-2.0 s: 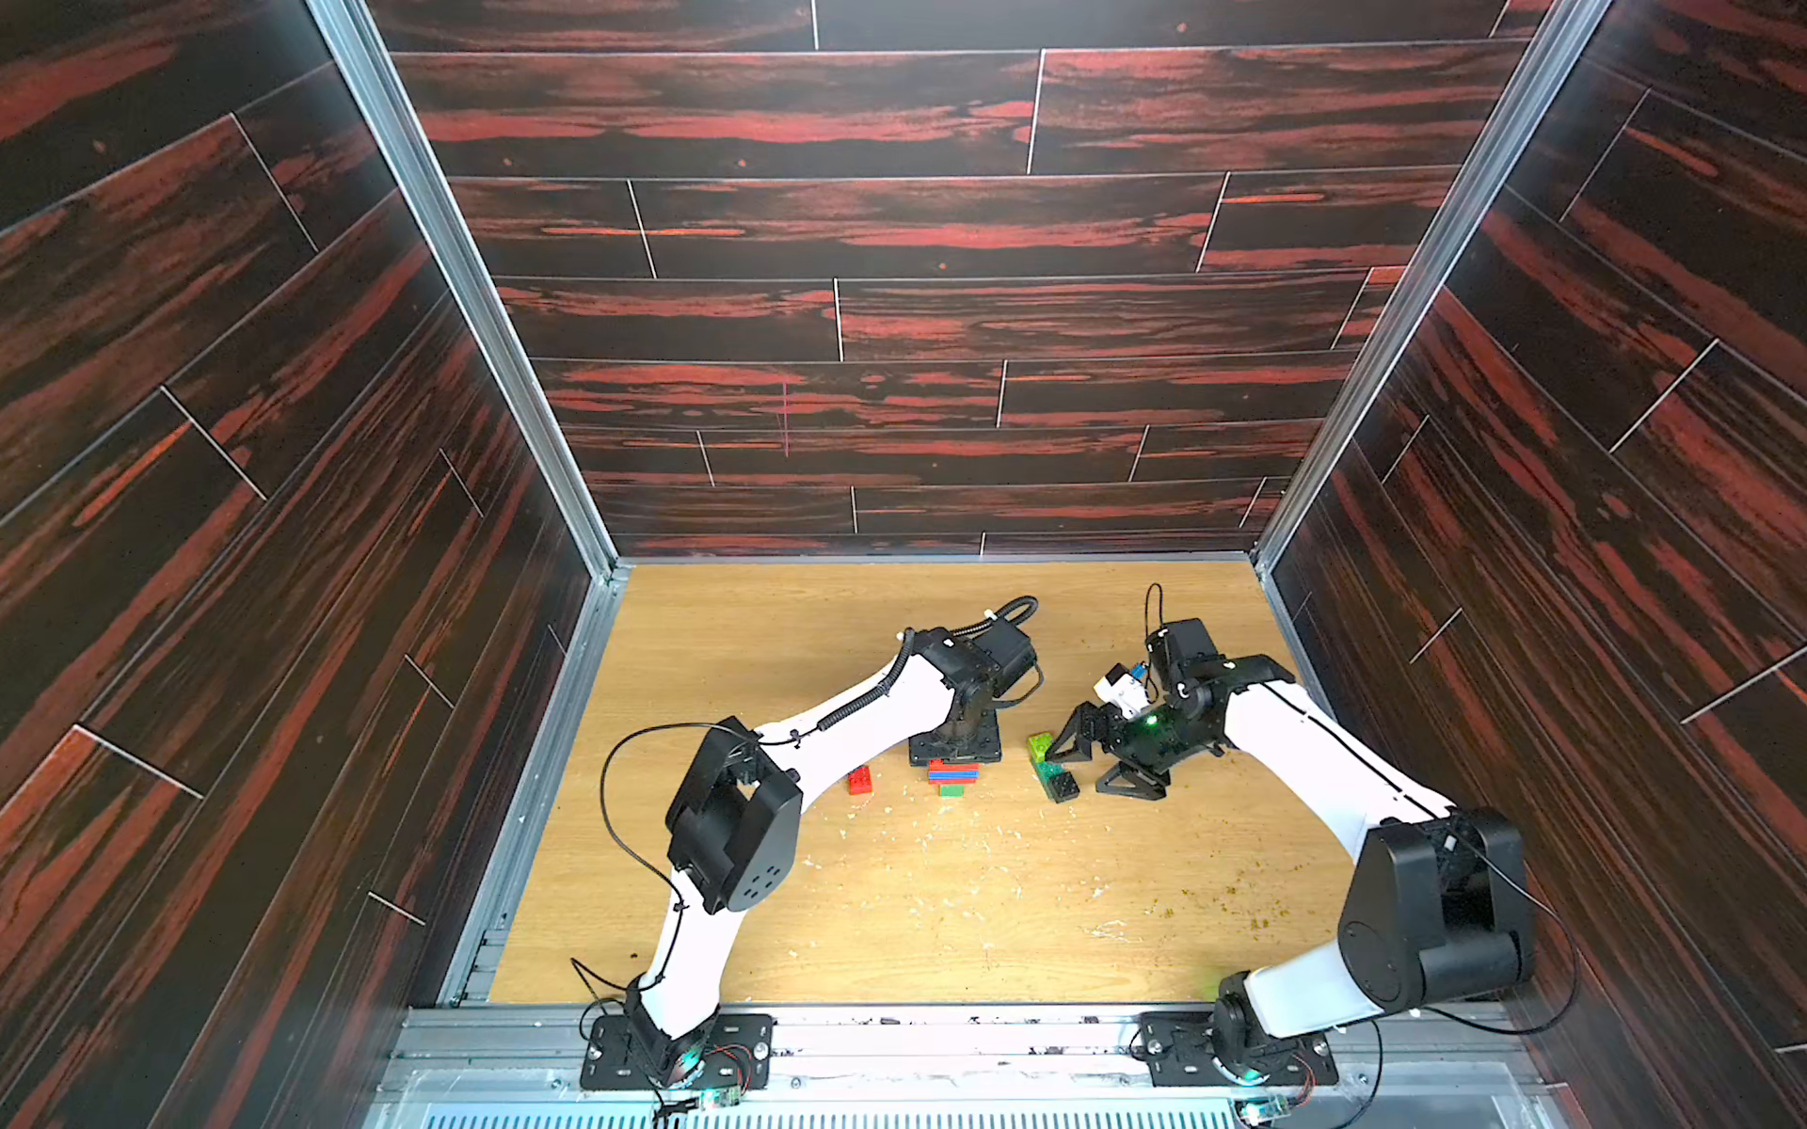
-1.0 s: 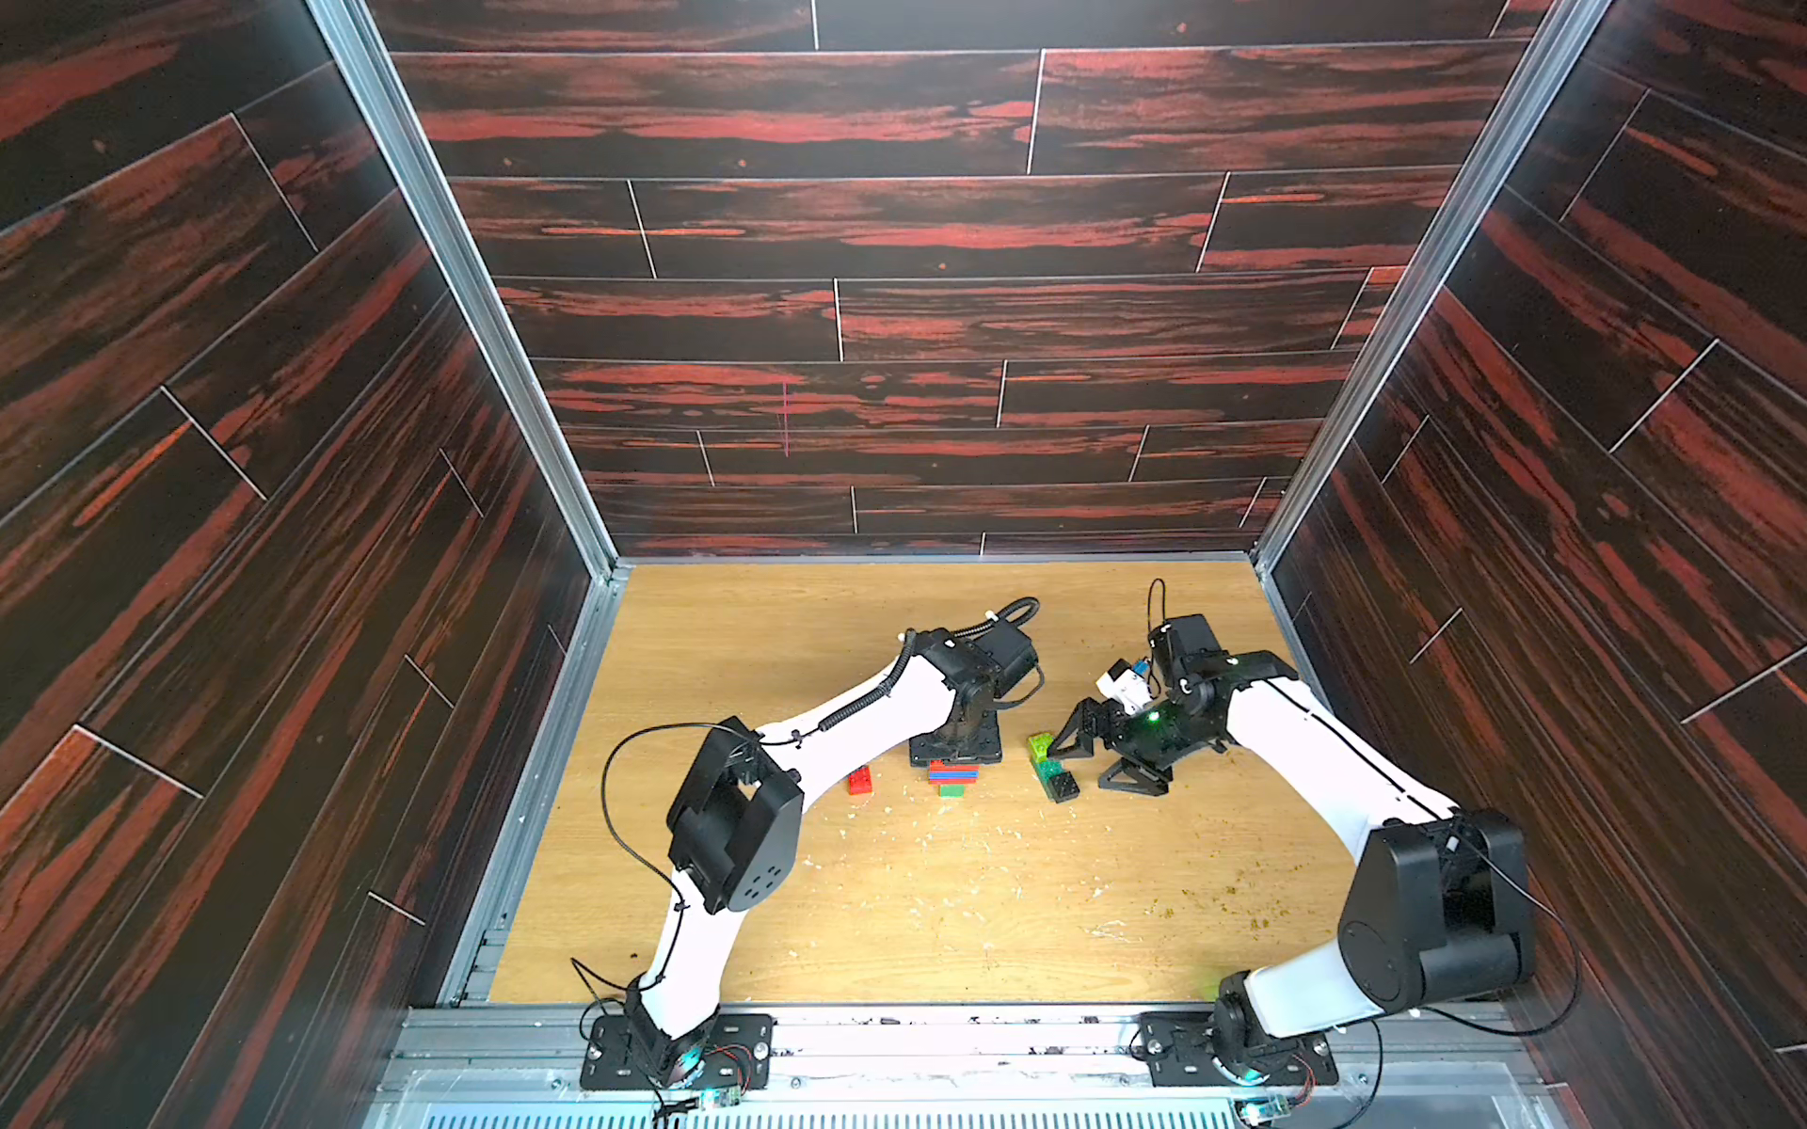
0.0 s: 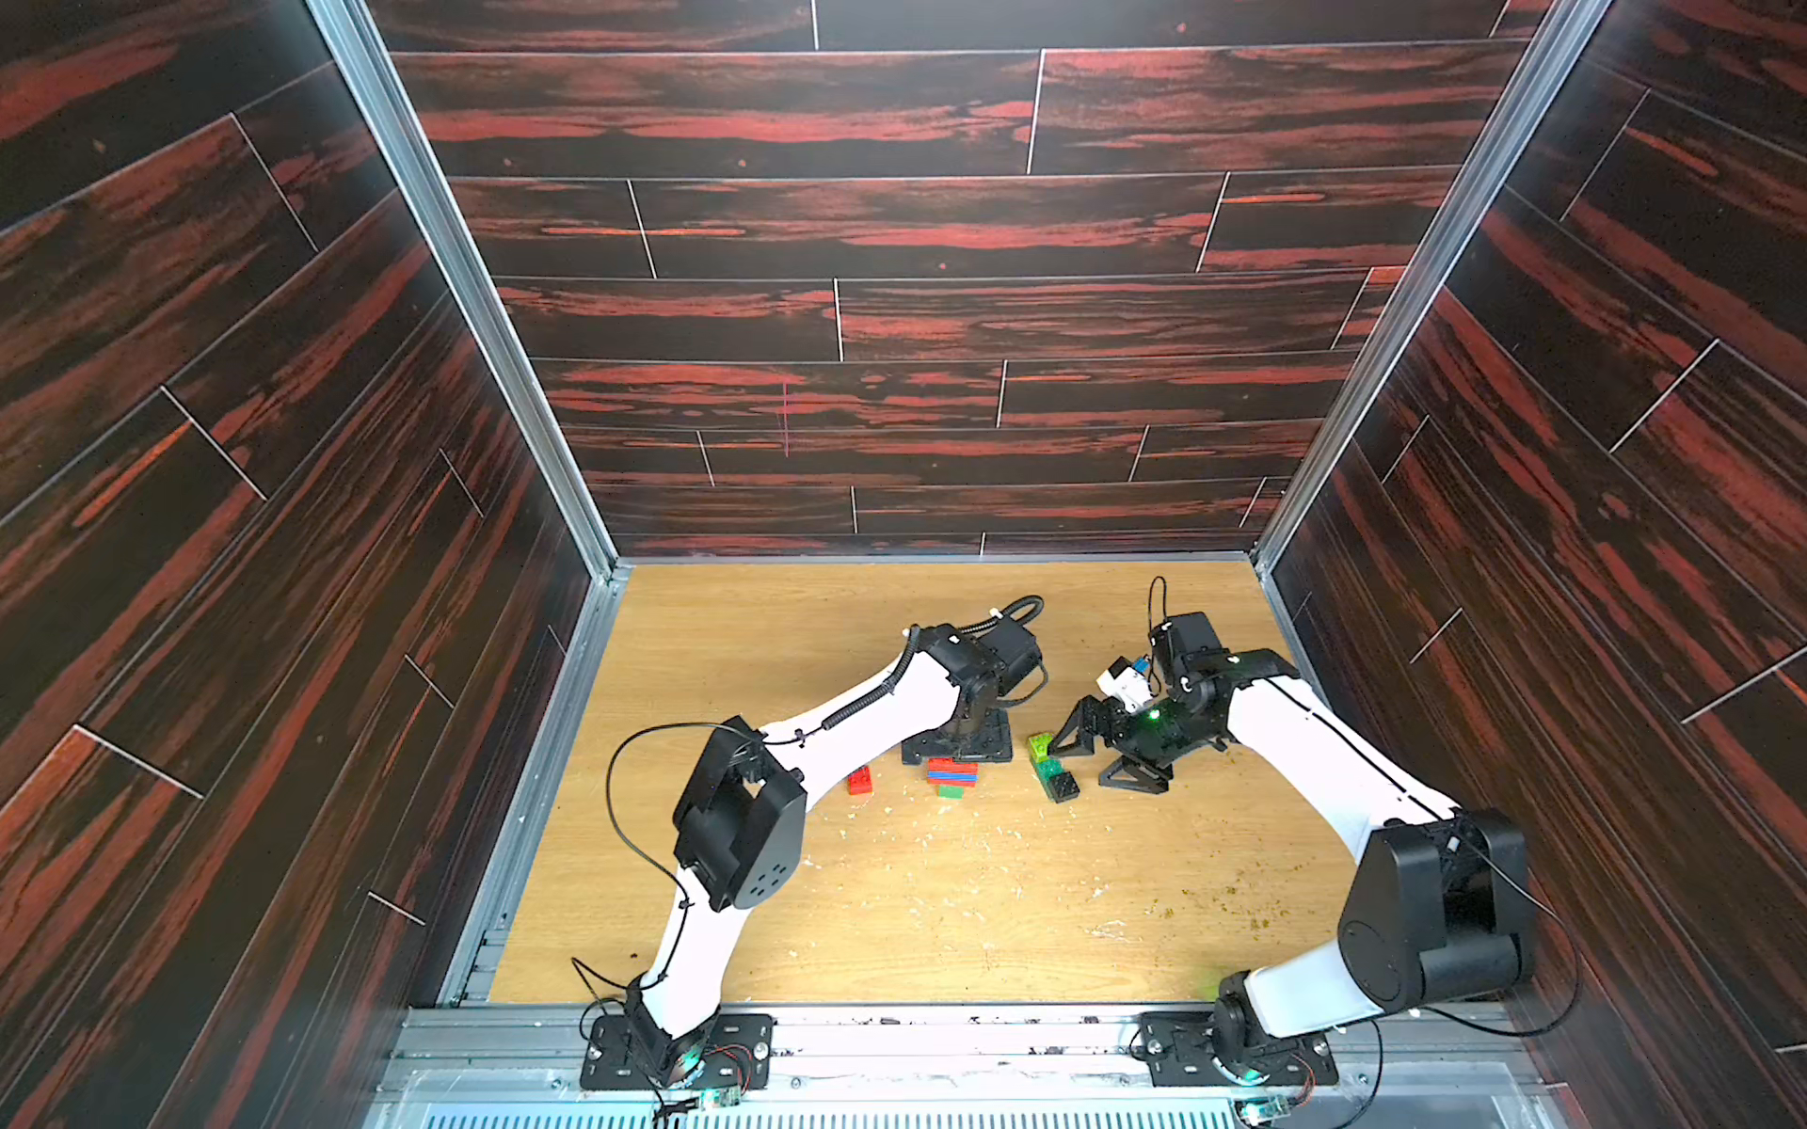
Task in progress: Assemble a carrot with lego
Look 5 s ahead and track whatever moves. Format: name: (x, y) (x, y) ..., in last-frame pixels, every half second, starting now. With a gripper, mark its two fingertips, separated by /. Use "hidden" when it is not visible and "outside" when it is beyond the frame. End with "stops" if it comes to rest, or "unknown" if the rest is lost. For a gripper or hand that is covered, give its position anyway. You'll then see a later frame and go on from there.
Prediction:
small red lego brick: (858, 779) (858, 779) (858, 779) (858, 779) (858, 780) (856, 781) (867, 757) (919, 721) (950, 736) stops
robot's left gripper: (924, 756)/(987, 755) (843, 755)/(899, 744) (835, 773)/(879, 763) (835, 777)/(872, 770) (841, 782)/(873, 776) (846, 781)/(866, 777) (850, 769)/(872, 765) (908, 711)/(932, 708) (947, 741)/(971, 741) stops

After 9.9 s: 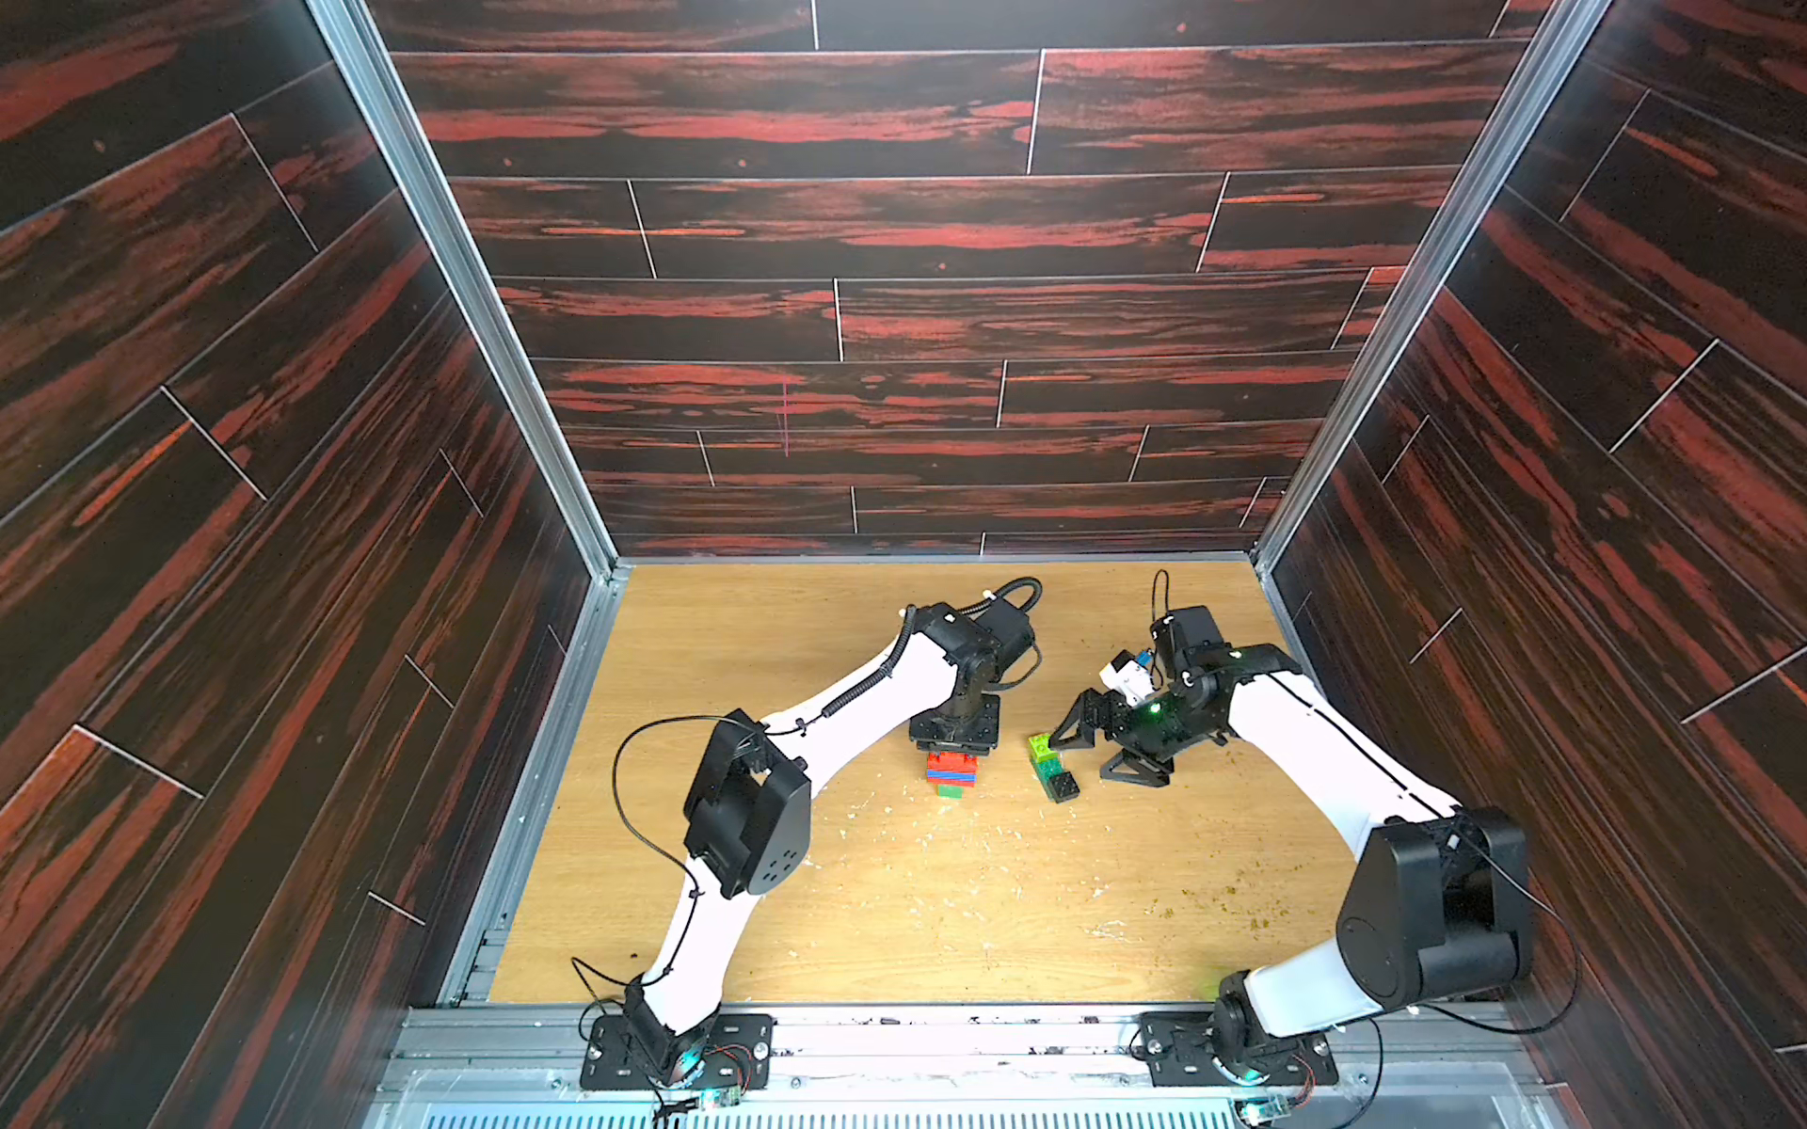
green lego bar with lime and black bricks: (1053, 768) (1053, 768) (1053, 768) (1053, 768) (1053, 768) (1053, 768) (1053, 768) (1054, 768) (1056, 768) (1022, 719) (993, 706)
robot's left gripper: (941, 750)/(971, 752) (942, 747)/(974, 750) (940, 727)/(973, 730) (890, 713)/(939, 717) (831, 727)/(883, 723) (824, 726)/(876, 720) (824, 730)/(875, 724) (824, 730)/(877, 724) (822, 736)/(874, 729) (789, 756)/(841, 745) (765, 773)/(817, 758)
robot's right gripper: (1052, 743)/(1100, 773) (1052, 743)/(1100, 772) (1052, 743)/(1101, 772) (1049, 747)/(1098, 750) (1030, 766)/(1063, 758) (1037, 777)/(1062, 771) (1035, 775)/(1059, 769) (1036, 773)/(1055, 767) (1039, 773)/(1058, 766) (1018, 708)/(1033, 693) (979, 716)/(989, 695)

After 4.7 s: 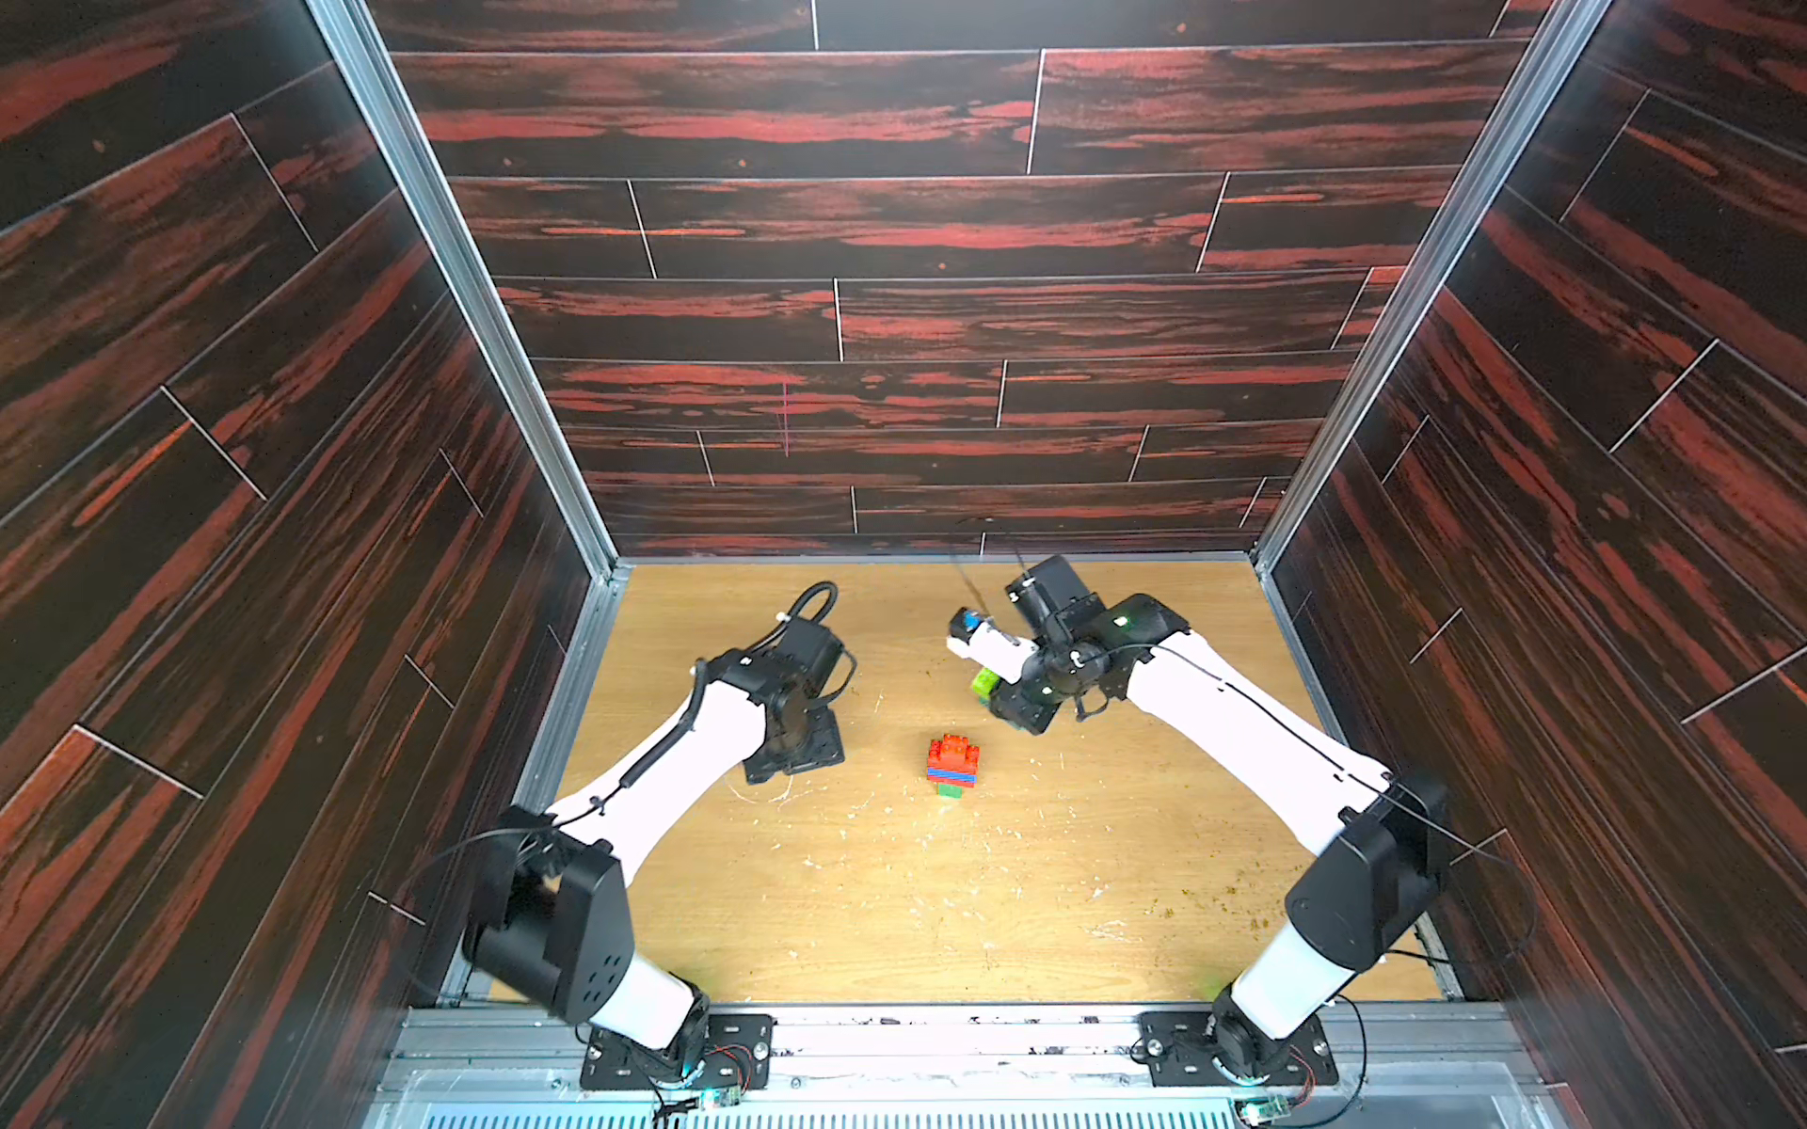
green lego bar with lime and black bricks: (1008, 700) (984, 710) (959, 721) (951, 724) stops
robot's right gripper: (994, 711)/(1006, 693) (953, 726)/(960, 704) (944, 735)/(948, 713) (944, 751)/(946, 729) stops

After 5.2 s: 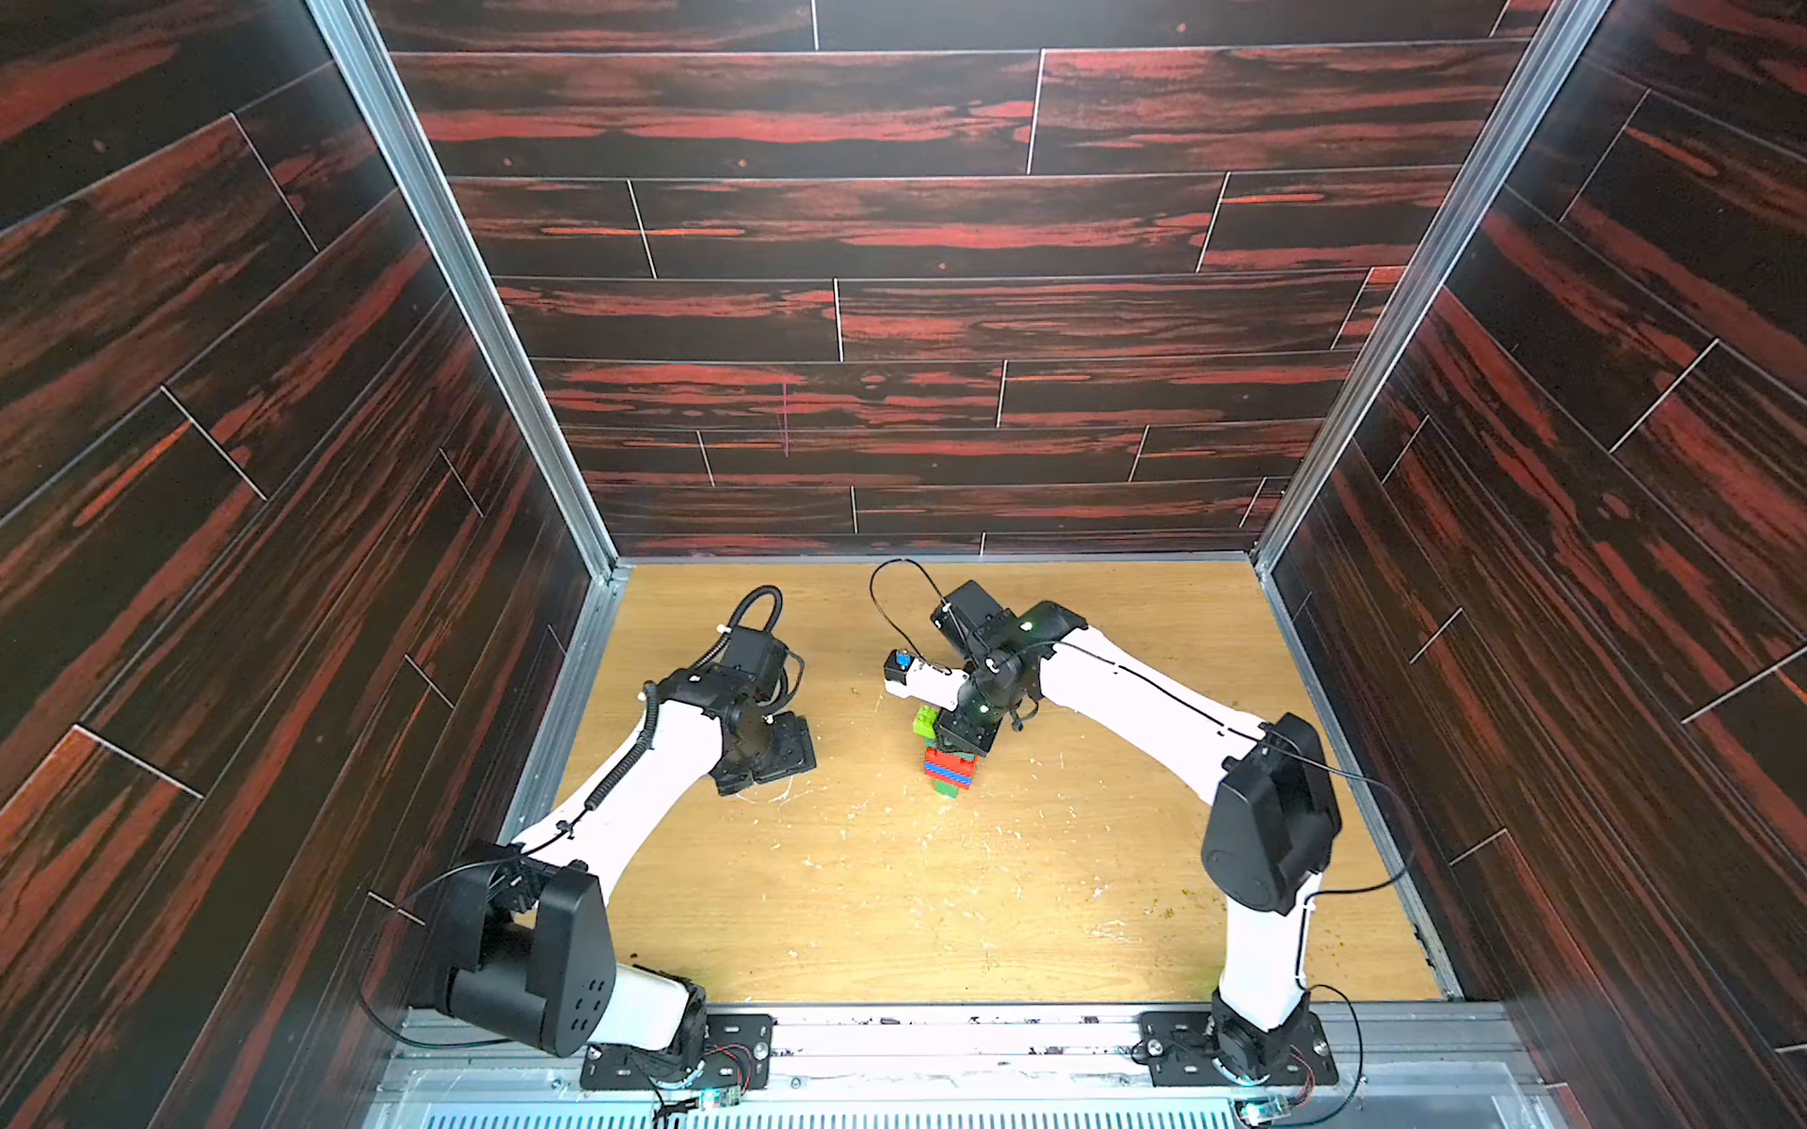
robot's right gripper: (944, 749)/(953, 730) (942, 746)/(953, 728) (944, 749)/(954, 731) (955, 755)/(962, 736) (941, 755)/(948, 737) (939, 754)/(946, 735) (938, 753)/(946, 734) (938, 757)/(947, 734) (943, 763)/(956, 730) (953, 734)/(978, 688) (981, 789)/(1012, 741)

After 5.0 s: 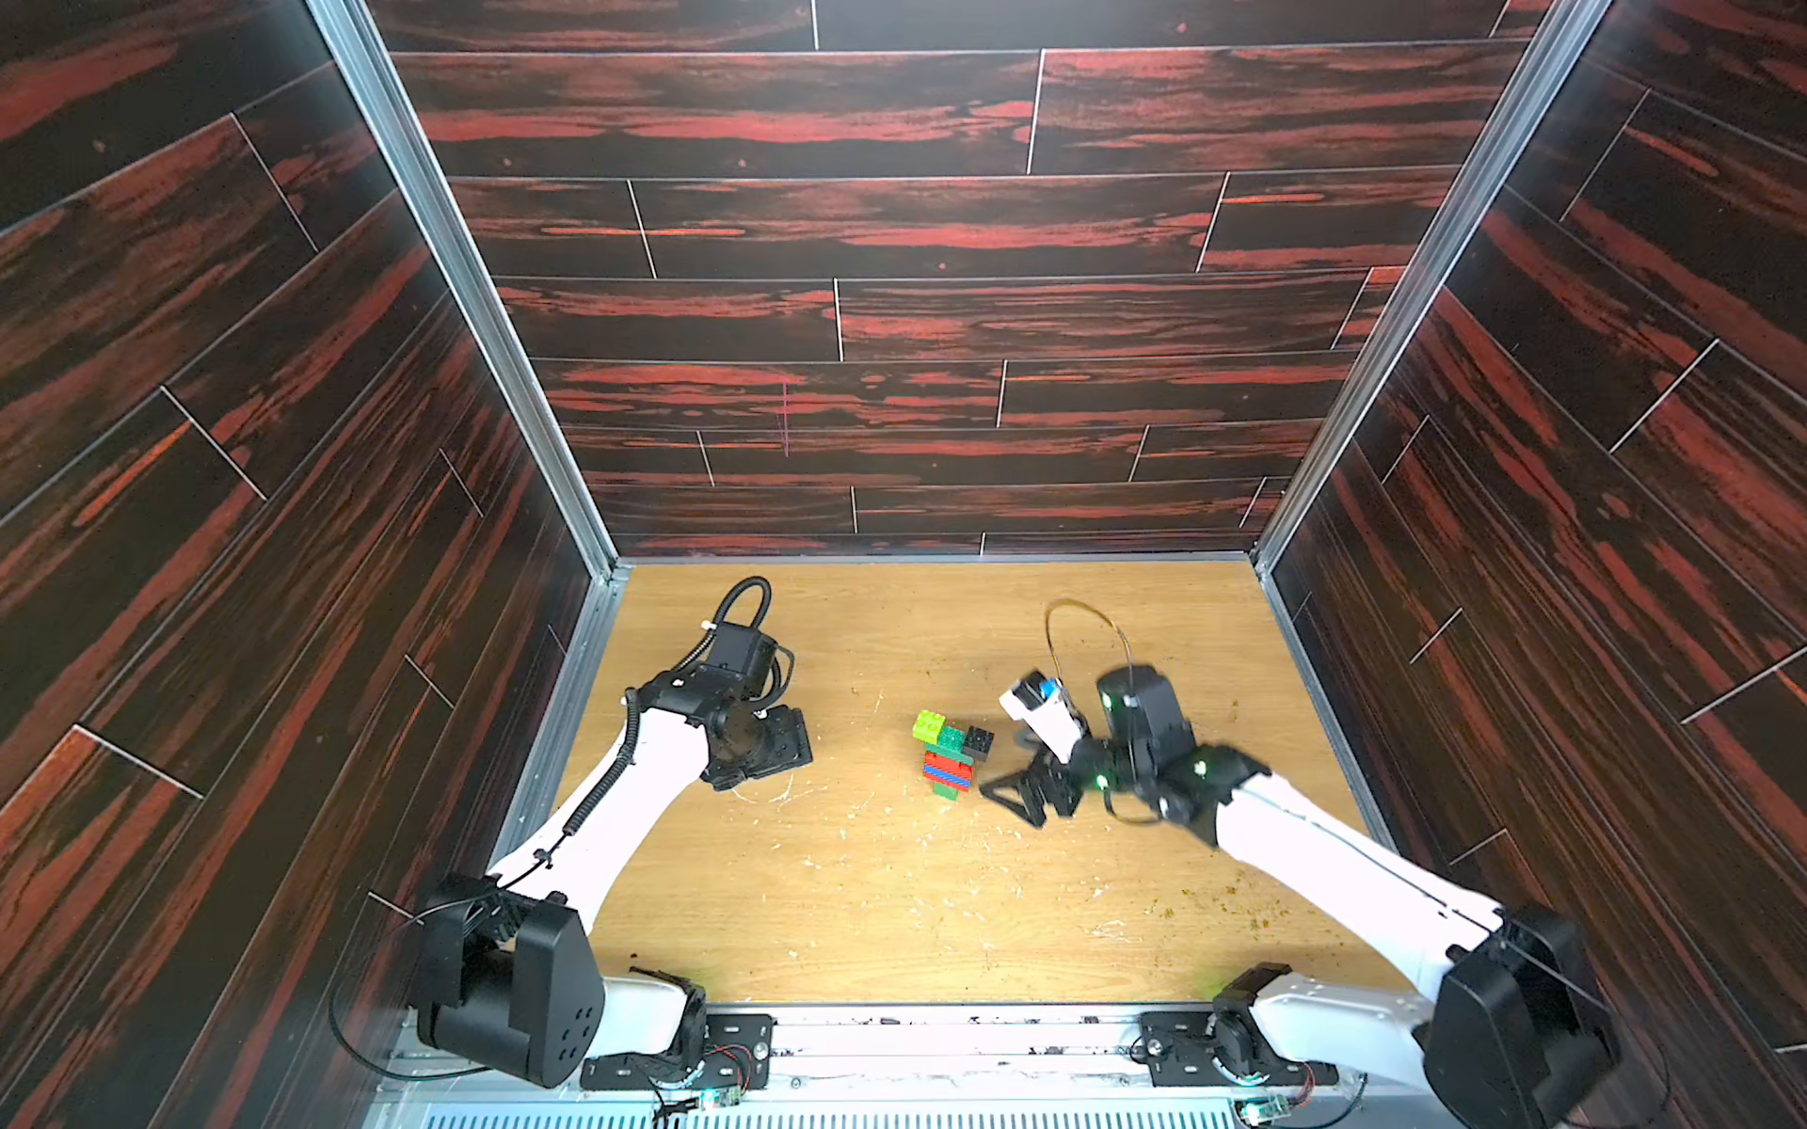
small red lego brick: (952, 754) (952, 754) (952, 754) (952, 754) (952, 754) (947, 751) (950, 762) (954, 775) (958, 788) (961, 805) (964, 822)
red, blue and green lego stack: (949, 771) (949, 771) (949, 771) (949, 771) (949, 771) (944, 773) (948, 787) (953, 807) (959, 828) (964, 849) (967, 864)
green lego bar with lime and black bricks: (952, 737) (952, 737) (952, 737) (952, 737) (952, 737) (947, 734) (950, 743) (954, 755) (958, 766) (961, 782) (963, 799)
robot's right gripper: (981, 788)/(1012, 741) (964, 790)/(996, 744) (951, 775)/(977, 740) (939, 771)/(961, 739) (935, 764)/(950, 742) (934, 762)/(945, 744) (935, 770)/(944, 753) (943, 786)/(950, 776) (949, 802)/(955, 799) (953, 819)/(959, 820) (955, 834)/(963, 838)

